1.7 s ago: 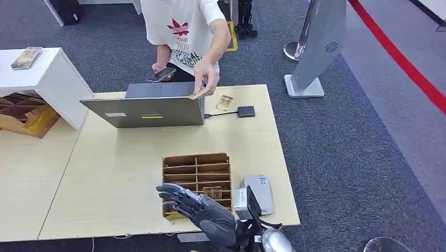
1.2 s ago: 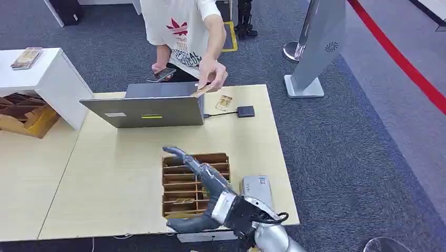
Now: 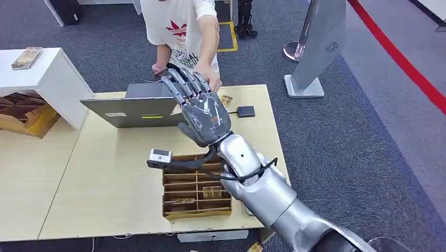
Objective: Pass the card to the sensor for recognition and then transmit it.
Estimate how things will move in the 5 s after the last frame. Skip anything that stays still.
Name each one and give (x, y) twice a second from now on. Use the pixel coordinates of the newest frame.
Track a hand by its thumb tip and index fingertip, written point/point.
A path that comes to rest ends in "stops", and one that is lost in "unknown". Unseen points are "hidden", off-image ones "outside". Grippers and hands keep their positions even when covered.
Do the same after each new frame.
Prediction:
tan printed card: (183, 107) (187, 107) (191, 106) (181, 118) (177, 134) (220, 154) (248, 163) (261, 167) (264, 174) (265, 181) (262, 186)
robot hand: (179, 125)/(162, 78) (185, 117)/(176, 94) (190, 111)/(187, 99) (180, 119)/(180, 106) (180, 131)/(180, 118) (223, 152)/(224, 139) (252, 163)/(252, 150) (265, 168)/(262, 154) (268, 174)/(267, 161) (269, 180)/(269, 168) (265, 183)/(265, 170)
human hand on the right: (197, 88)/(208, 92) (198, 90)/(209, 93) (204, 93)/(215, 98) (209, 95)/(218, 103) (210, 96)/(215, 104) (210, 100)/(214, 107) (211, 101)/(214, 108) (211, 101)/(214, 107) (211, 100)/(214, 106) (211, 99)/(213, 105) (212, 95)/(215, 100)

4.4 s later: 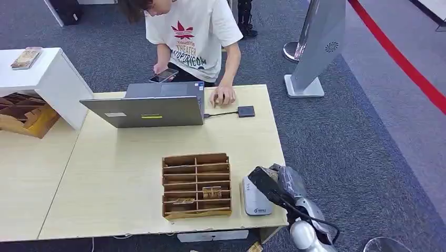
human hand on the left: (156, 72)/(173, 77) (166, 72)/(174, 78) (157, 74)/(174, 79) stops
human hand on the right: (210, 100)/(213, 106) (212, 97)/(214, 102) (213, 87)/(219, 91) (216, 86)/(221, 91) (212, 88)/(218, 93) (214, 87)/(218, 94) stops

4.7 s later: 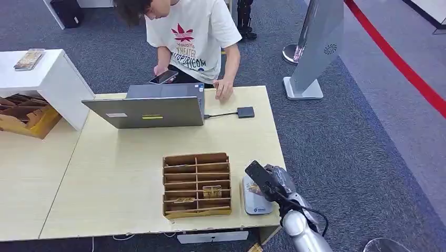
tan printed card: (260, 183) (260, 183) (260, 183) (261, 178) (268, 153) (243, 131) (214, 112) (202, 95) (192, 81) (192, 85) (199, 90)
gold printed card: (221, 97) (221, 96) (221, 96) (219, 93) (217, 98) (221, 97) (223, 103) (219, 142) (215, 174) stops
robot hand: (264, 180)/(264, 168) (264, 180)/(264, 168) (264, 180)/(264, 168) (265, 176)/(264, 165) (270, 152)/(273, 142) (246, 130)/(249, 119) (217, 110)/(220, 98) (202, 94)/(206, 80) (190, 82)/(194, 68) (190, 85)/(194, 71) (182, 94)/(188, 72)
human hand on the right: (214, 84)/(217, 96) (213, 84)/(217, 96) (213, 84)/(218, 95) (214, 84)/(222, 97) (209, 92)/(222, 101) (213, 93)/(228, 99) (216, 99)/(232, 104) (207, 140)/(226, 148) (203, 161)/(223, 169) (216, 106)/(226, 113) (214, 95)/(222, 100)

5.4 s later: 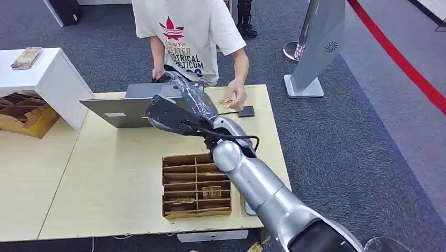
tan printed card: (227, 102) (226, 104) (226, 104) (226, 104) (226, 102) (226, 97) (221, 89) (220, 94) stops
robot hand: (151, 121)/(166, 72) (151, 164)/(160, 100) (177, 171)/(173, 146) (185, 175)/(183, 151) (191, 177)/(189, 153) (197, 179)/(194, 155) (207, 182)/(205, 163) (211, 184)/(210, 167) (211, 185)/(209, 169) (211, 184)/(208, 171) (210, 182)/(208, 175)
human hand on the right: (225, 100)/(231, 107) (224, 100)/(229, 105) (222, 150)/(236, 167) (224, 150)/(237, 165) (221, 123)/(230, 136) (215, 87)/(221, 98) (213, 84)/(218, 91) (215, 88)/(219, 93) stops

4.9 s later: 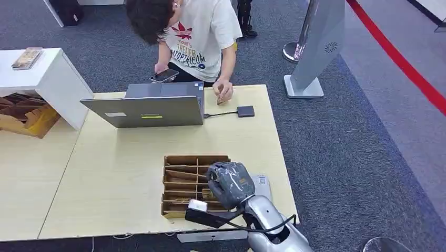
robot hand: (210, 182)/(208, 175) (209, 181)/(208, 175) (208, 181)/(207, 175) (206, 168)/(204, 164) (206, 172)/(202, 157) (206, 175)/(200, 149) (206, 180)/(202, 158) (207, 186)/(203, 170) (209, 188)/(205, 176) (211, 184)/(207, 173) (214, 183)/(211, 172)

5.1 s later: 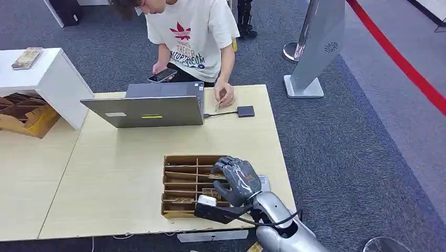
gold printed card: (218, 177) (220, 178) (220, 175) (220, 162) (226, 142) (204, 136) (170, 121) (151, 94) (167, 89) (187, 92) (208, 96)
robot hand: (215, 182)/(212, 171) (217, 182)/(215, 175) (217, 177)/(216, 171) (222, 162)/(221, 155) (242, 141)/(244, 132) (220, 134)/(221, 127) (179, 119)/(179, 111) (148, 93)/(146, 84) (156, 93)/(155, 80) (146, 110)/(148, 85) (136, 127)/(141, 89)
human hand on the right: (217, 97)/(221, 102) (218, 97)/(223, 102) (219, 95)/(225, 99) (218, 95)/(224, 99) (215, 95)/(224, 100) (200, 88)/(214, 93) (183, 84)/(194, 93) (164, 85)/(173, 100) (169, 84)/(178, 92) (189, 88)/(197, 95) (210, 93)/(216, 97)

